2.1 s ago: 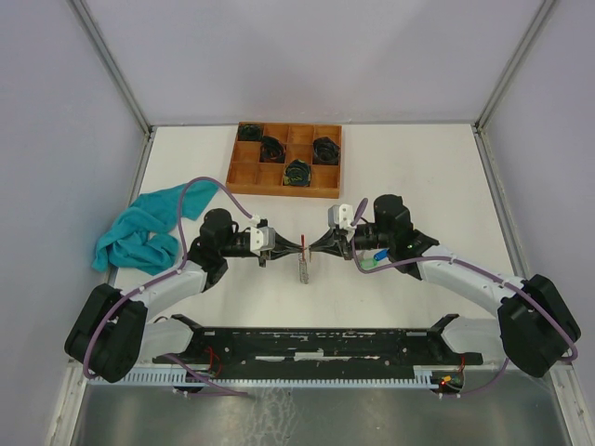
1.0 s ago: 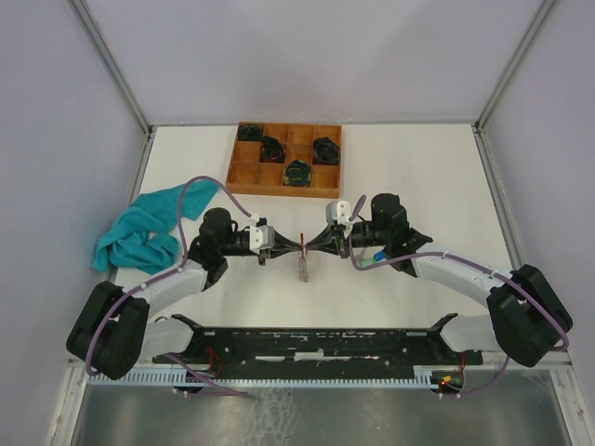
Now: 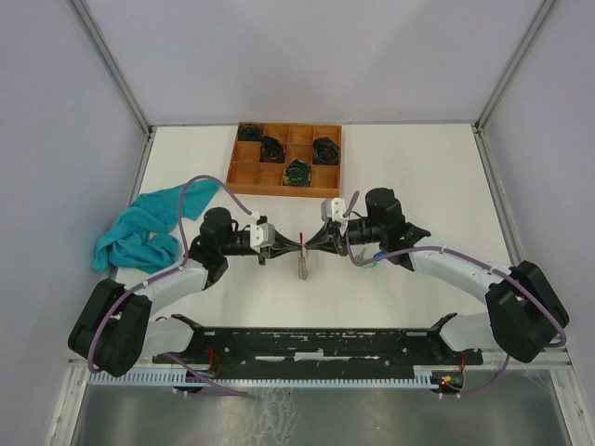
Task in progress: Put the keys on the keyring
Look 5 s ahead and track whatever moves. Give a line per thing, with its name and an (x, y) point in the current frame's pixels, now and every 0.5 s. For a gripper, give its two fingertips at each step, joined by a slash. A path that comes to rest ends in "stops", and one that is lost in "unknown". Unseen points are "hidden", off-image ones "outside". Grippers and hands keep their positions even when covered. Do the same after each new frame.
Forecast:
red-handled metal keyring: (302, 257) (303, 257) (303, 257) (303, 257) (303, 257) (303, 255) (304, 252) (303, 249) (301, 247) stops
robot's left gripper: (302, 248)/(302, 248) (303, 248)/(303, 248) (303, 247)/(303, 247) (303, 248)/(303, 248) (303, 248)/(303, 248) (303, 244)/(303, 244) (303, 242)/(303, 242) (302, 237)/(302, 237) (301, 234)/(301, 234) stops
robot's right gripper: (305, 247)/(305, 246) (308, 247)/(308, 244) (309, 244)/(309, 244) (307, 245)/(307, 245) (306, 243)/(306, 243) (310, 247)/(310, 247) (315, 248)/(315, 241) (307, 240)/(308, 232) (305, 238)/(306, 231) (306, 232)/(306, 232) (307, 231)/(307, 231)

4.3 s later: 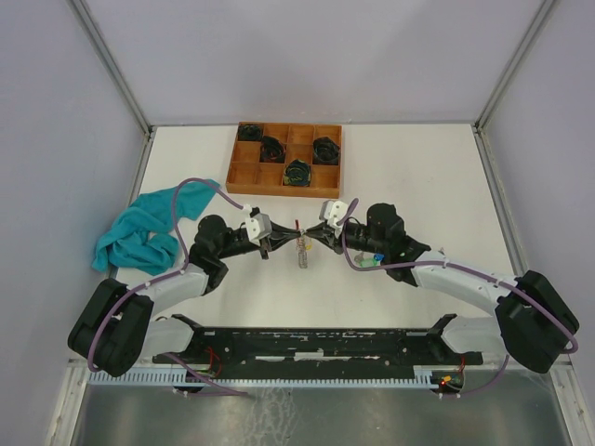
red-handled metal keyring: (300, 245) (301, 243) (304, 246) (307, 252) (310, 257) (310, 258) (310, 259) (314, 250) stops
robot's left gripper: (301, 234)/(301, 234) (300, 229)/(300, 229) (300, 227)/(300, 228) (299, 226)/(301, 231) (310, 233)/(311, 238) (311, 235)/(312, 239) (312, 236)/(312, 236) (313, 235)/(313, 235) (311, 233)/(311, 233) (310, 235)/(311, 241) (313, 237)/(313, 240)
robot's right gripper: (306, 232)/(306, 232) (305, 231)/(305, 231) (310, 230)/(310, 230) (316, 232)/(316, 232) (318, 233)/(318, 233) (317, 234)/(317, 234) (317, 234)/(317, 234) (321, 238)/(321, 238) (315, 239)/(315, 239) stops

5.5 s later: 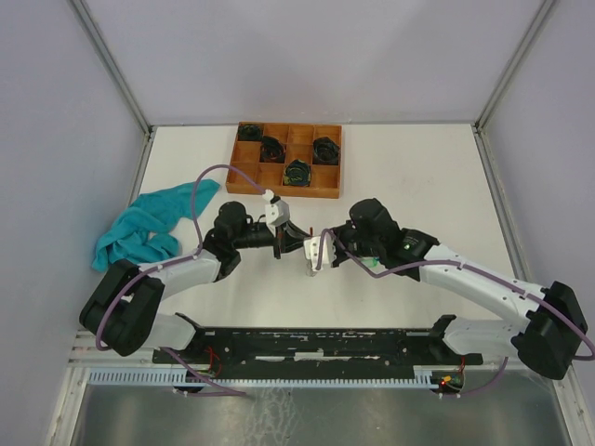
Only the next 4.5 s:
red-handled metal keyring: (312, 253) (312, 258) (311, 256) (309, 252) (307, 246) (305, 241) stops
robot's left gripper: (314, 240)/(314, 240) (315, 241)/(315, 241) (314, 239)/(314, 239) (313, 233)/(313, 233) (312, 230)/(312, 230) (310, 227)/(310, 227) (303, 218)/(303, 218) stops
robot's right gripper: (319, 238)/(319, 238) (322, 242)/(322, 242) (315, 243)/(315, 243) (321, 243)/(321, 239) (324, 243)/(326, 235) (315, 245)/(327, 232) (310, 235)/(320, 232) (305, 234)/(311, 233) (302, 232)/(307, 231) (303, 233)/(303, 233)

